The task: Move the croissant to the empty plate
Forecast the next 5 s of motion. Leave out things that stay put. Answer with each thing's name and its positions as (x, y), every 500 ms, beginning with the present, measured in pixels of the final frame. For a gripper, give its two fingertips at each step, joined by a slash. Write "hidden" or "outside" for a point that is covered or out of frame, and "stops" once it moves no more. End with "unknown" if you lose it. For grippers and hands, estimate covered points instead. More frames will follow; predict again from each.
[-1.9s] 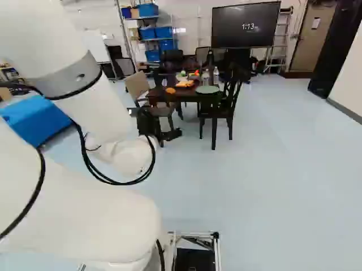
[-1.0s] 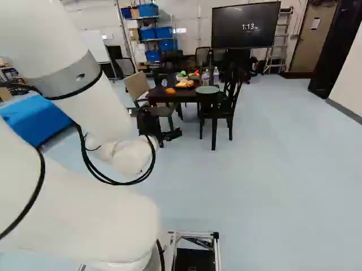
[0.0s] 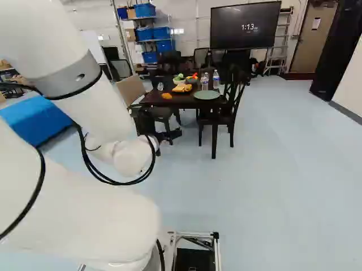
golden croissant: (166, 96) (169, 99) (174, 102) (186, 106) (191, 111) (190, 116) (189, 122) (188, 125) (188, 126) (183, 130) (178, 133)

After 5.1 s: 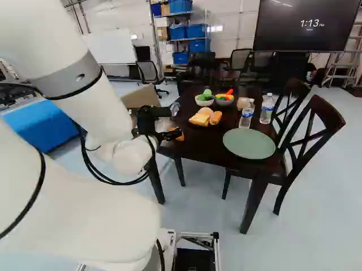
black gripper with orange fingertips: (154, 132)/(181, 132) (154, 132)/(181, 132) (157, 126)/(184, 124) (159, 119)/(184, 116) (158, 118)/(184, 114) (160, 119)/(185, 112) (161, 121)/(185, 114) (163, 124)/(187, 114) stops

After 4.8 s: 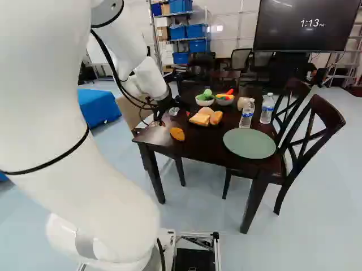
black gripper with orange fingertips: (165, 125)/(188, 115) (165, 125)/(188, 115) (164, 130)/(188, 121) (164, 133)/(188, 125) (164, 134)/(188, 126) (165, 134)/(189, 126) (165, 134)/(190, 126) (168, 134)/(189, 128) (170, 134)/(187, 129) stops

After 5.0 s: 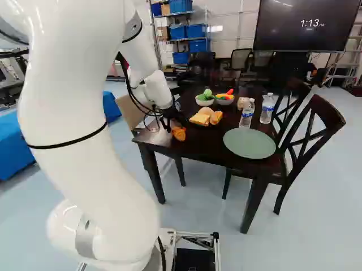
golden croissant: (179, 133) (179, 130) (182, 124) (189, 118) (198, 112) (208, 109) (218, 110) (226, 113) (234, 118) (243, 125) (245, 130)
black gripper with orange fingertips: (172, 134)/(186, 130) (172, 130)/(185, 126) (174, 124)/(188, 120) (182, 117)/(195, 114) (191, 111)/(205, 108) (200, 107)/(215, 104) (210, 107)/(224, 105) (219, 110)/(234, 108) (226, 115)/(243, 114) (234, 120)/(252, 122) (236, 124)/(255, 128)

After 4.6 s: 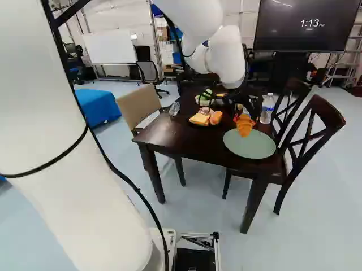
golden croissant: (244, 126) (245, 131) (246, 136) (247, 141) (245, 141) (243, 141) stops
black gripper with orange fingertips: (235, 121)/(254, 124) (237, 125)/(255, 129) (238, 129)/(256, 135) (239, 134)/(257, 140) (237, 132)/(256, 138) (235, 130)/(256, 136) (233, 128)/(255, 133) (234, 127)/(261, 134) (236, 126)/(268, 135) (237, 127)/(272, 138) (234, 131)/(269, 143)

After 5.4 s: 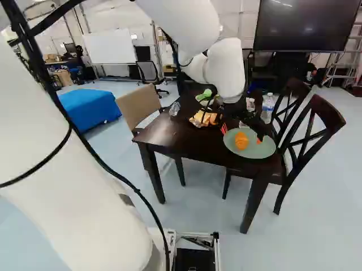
black gripper with orange fingertips: (225, 133)/(259, 143) (212, 132)/(245, 139) (201, 130)/(233, 136) (191, 129)/(221, 133) (181, 128)/(210, 130) (174, 128)/(204, 130) (168, 128)/(197, 129) (167, 129)/(195, 130) (165, 129)/(193, 130) (162, 129)/(190, 129) (159, 128)/(187, 128)

